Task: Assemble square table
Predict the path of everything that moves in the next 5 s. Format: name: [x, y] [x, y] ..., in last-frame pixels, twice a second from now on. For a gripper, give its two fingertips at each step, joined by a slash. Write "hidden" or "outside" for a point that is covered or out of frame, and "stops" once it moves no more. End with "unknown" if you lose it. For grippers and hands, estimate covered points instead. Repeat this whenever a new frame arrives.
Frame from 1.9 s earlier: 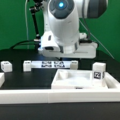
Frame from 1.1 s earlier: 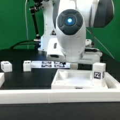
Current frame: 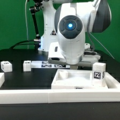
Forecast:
white table leg: [74, 65] [73, 65] [72, 63] [67, 55] [65, 55] [64, 58] [64, 57] [63, 55] [64, 54] [65, 57] [65, 59]
gripper: [66, 67]/[81, 68] [70, 67]/[77, 67] [68, 64]/[75, 64] [64, 56]/[72, 56] [61, 56]/[68, 56] [60, 57]/[68, 56] [59, 50]/[67, 50] [57, 51]/[66, 51] [59, 47]/[68, 47] [58, 47]/[67, 47] [61, 52]/[70, 52]

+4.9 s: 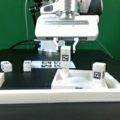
white table leg: [65, 59] [62, 60] [57, 59] [59, 62] [61, 65] [61, 68] [61, 70] [61, 71] [61, 71] stops
gripper: [61, 52]/[71, 52] [57, 52]/[67, 52] [53, 51]/[62, 52] [54, 54]/[64, 54] [56, 56]/[66, 56] [57, 60]/[67, 60] [56, 62]/[66, 63] [56, 64]/[66, 65] [56, 65]/[66, 65] [50, 65]/[72, 66] [50, 60]/[72, 61]

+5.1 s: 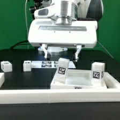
white table leg: [62, 71] [62, 71] [62, 71] [62, 71] [61, 71] [61, 71] [62, 71] [64, 71] [67, 71] stops
white square tabletop: [79, 80] [79, 80] [79, 80] [79, 80] [79, 80] [79, 80] [79, 80] [80, 79] [82, 79] stops
white table leg: [98, 74] [98, 74] [98, 74] [98, 74] [98, 74] [99, 74] [99, 74] [101, 73] [102, 72] stops
gripper: [50, 60]/[72, 61] [52, 64]/[73, 64] [53, 64]/[74, 63] [50, 65]/[72, 64] [56, 65]/[66, 65] [56, 65]/[65, 65] [57, 65]/[64, 66] [63, 65]/[67, 67] [65, 65]/[67, 67] [64, 64]/[72, 69] [59, 65]/[75, 67]

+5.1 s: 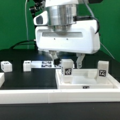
white table leg: [67, 71] [67, 71] [67, 71] [66, 71] [66, 71] [67, 71] [69, 72] [69, 72] stops
white table leg: [103, 72] [103, 72] [103, 72] [102, 72] [103, 72] [104, 72] [105, 72] stops
gripper: [58, 65]/[76, 67] [56, 66]/[78, 66] [56, 67]/[78, 65] [61, 67]/[71, 66] [61, 66]/[71, 66] [62, 66]/[71, 67] [65, 66]/[70, 68] [67, 66]/[69, 68] [64, 65]/[73, 69] [63, 66]/[80, 69] [61, 67]/[81, 68]

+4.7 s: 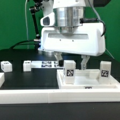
gripper: [63, 66]/[81, 69] [60, 67]/[81, 68] [58, 68]/[80, 67] [61, 68]/[76, 67] [64, 68]/[73, 67] [64, 67]/[73, 68] [65, 67]/[72, 69] [69, 67]/[72, 69] [70, 67]/[71, 69] [65, 66]/[75, 70] [60, 67]/[78, 69]

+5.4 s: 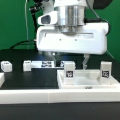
gripper: [60, 67]/[81, 68] [58, 68]/[81, 68] [62, 68]/[75, 68] [64, 67]/[74, 68] [65, 67]/[72, 68] [67, 67]/[71, 69] [66, 67]/[68, 68] [65, 66]/[70, 70] [62, 67]/[78, 70] [59, 68]/[79, 69] [58, 69]/[80, 68]

